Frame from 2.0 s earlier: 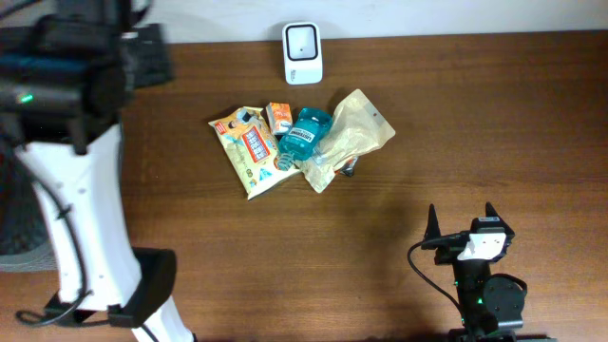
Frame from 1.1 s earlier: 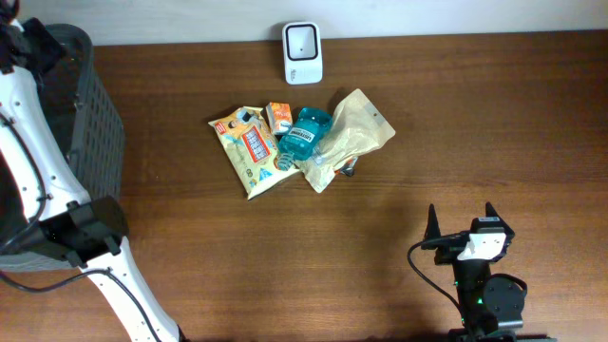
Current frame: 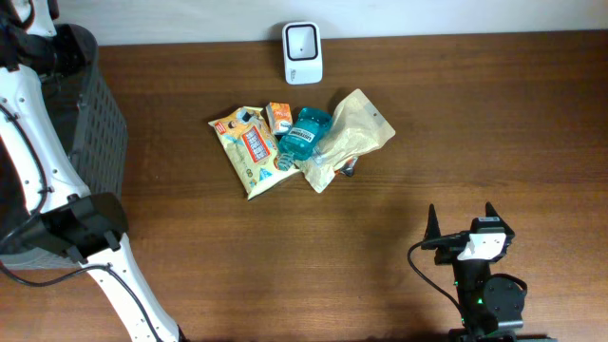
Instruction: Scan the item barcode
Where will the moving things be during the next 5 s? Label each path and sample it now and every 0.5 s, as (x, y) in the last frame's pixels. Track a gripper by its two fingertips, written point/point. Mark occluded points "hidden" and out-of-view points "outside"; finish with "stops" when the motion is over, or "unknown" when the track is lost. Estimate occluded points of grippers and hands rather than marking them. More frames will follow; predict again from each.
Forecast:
robot's left gripper: (89, 54)/(89, 54) (29, 49)/(79, 25) (70, 42)/(118, 20) (189, 139)/(242, 135) (191, 164)/(241, 163) (162, 147)/(211, 139) stops
robot's right gripper: (430, 206)/(482, 204) (430, 206)/(482, 204) (430, 206)/(482, 204) (430, 206)/(482, 204) (390, 226)/(435, 197) (397, 242)/(449, 193) (364, 173)/(373, 137) (336, 137)/(369, 144) (316, 140)/(339, 147) (286, 152)/(310, 154) (281, 150)/(306, 156)

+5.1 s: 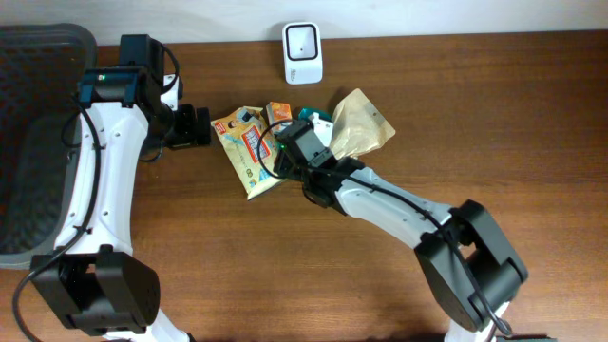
teal mouthwash bottle: (303, 137) (305, 137) (308, 137) (332, 150) (339, 154) (333, 151) (334, 153) (332, 161) (324, 183) (312, 195) (312, 201)
beige plastic pouch: (348, 139) (349, 137) (354, 133) (363, 145) stops
black and red packet: hidden (346, 160) hidden hidden hidden (384, 166) (384, 166) hidden hidden (384, 166) hidden
robot's right gripper: (281, 153)/(305, 160) (279, 163)/(300, 171) (305, 171)/(318, 174) (339, 182)/(352, 183) (385, 170)/(412, 173) (344, 136)/(375, 147) (305, 120)/(332, 128) (312, 127)/(334, 133) (319, 159)/(348, 159) (300, 163)/(328, 145) (309, 158)/(314, 157)

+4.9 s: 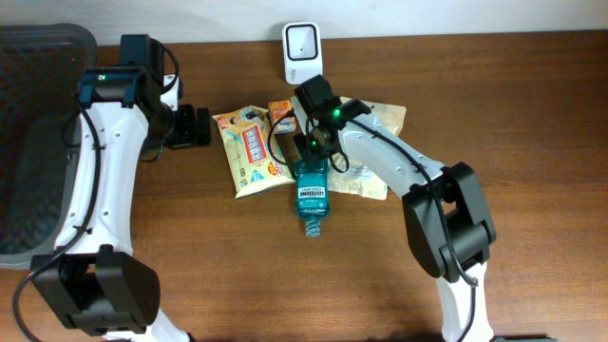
teal mouthwash bottle: (312, 195) (313, 228) (313, 228) (314, 229) (314, 227) (314, 226) (314, 226) (314, 226) (314, 226) (319, 229) (325, 237)
robot's right gripper: (305, 153)/(312, 150) (337, 195)/(338, 195) (314, 200)/(345, 192) (297, 220)/(331, 219) (303, 213)/(332, 224) (302, 189)/(341, 170) (325, 229)/(324, 188) (299, 197)/(305, 171) (321, 180)/(322, 180) (307, 181)/(307, 180) (342, 212)/(342, 212)

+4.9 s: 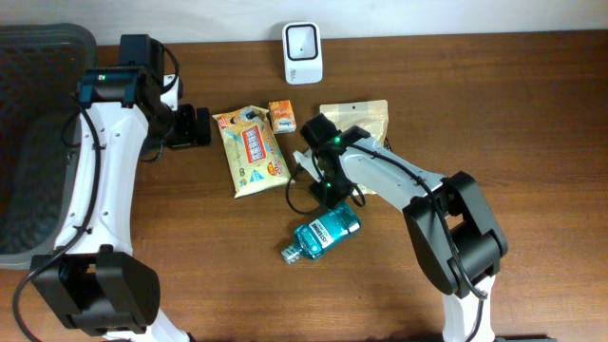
teal mouthwash bottle: (324, 233) (327, 245) (327, 249) (328, 244) (329, 225) (330, 206) (332, 203) (333, 204) (332, 182) (320, 103) (315, 33)
robot's right gripper: (332, 200)/(332, 200) (353, 230)/(354, 230) (317, 268)/(330, 229) (329, 266)/(334, 224) (327, 249)/(336, 217) (322, 215)/(343, 193) (329, 213)/(345, 196) (327, 215)/(346, 198) (325, 191)/(345, 179) (311, 108)/(334, 102) (306, 44)/(329, 41)

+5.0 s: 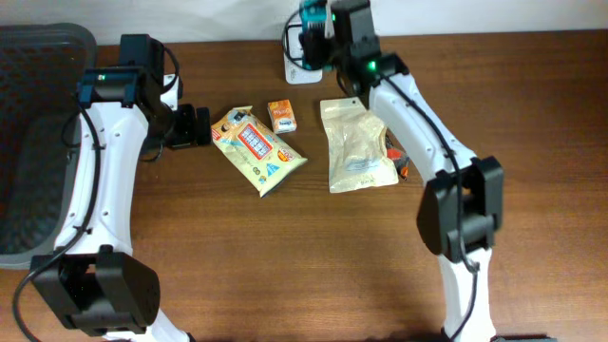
teal mouthwash bottle: (314, 28) (308, 34) (359, 34) (503, 58) (589, 137) (602, 181) (602, 190) stops
robot's right gripper: (306, 38)/(328, 36) (299, 47)/(320, 46) (309, 39)/(331, 39) (512, 48)/(532, 63) (588, 142)/(600, 163) outside outside (577, 19)/outside (370, 70)/(411, 66) (362, 110)/(394, 107) (377, 117)/(377, 117)

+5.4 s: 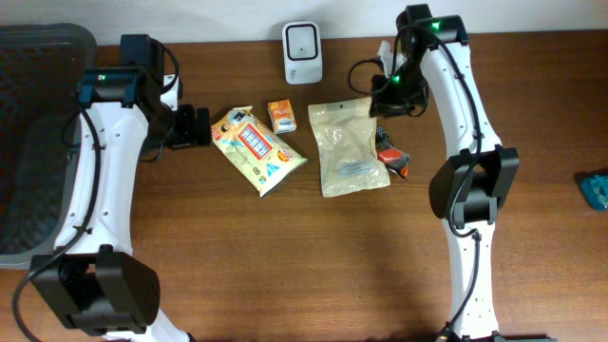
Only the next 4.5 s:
beige plastic pouch: (348, 147) (348, 147) (351, 149) (357, 153) (359, 156) (359, 160) (352, 150) (335, 109) (311, 34) (316, 38)
robot's right gripper: (368, 117)/(380, 117) (324, 168)/(355, 157) (328, 165)/(356, 151) (341, 159)/(346, 157) (328, 152)/(366, 138) (345, 177)/(383, 167) (348, 171)/(365, 167) (328, 116)/(344, 113) (302, 39)/(317, 38) (306, 43)/(320, 46)

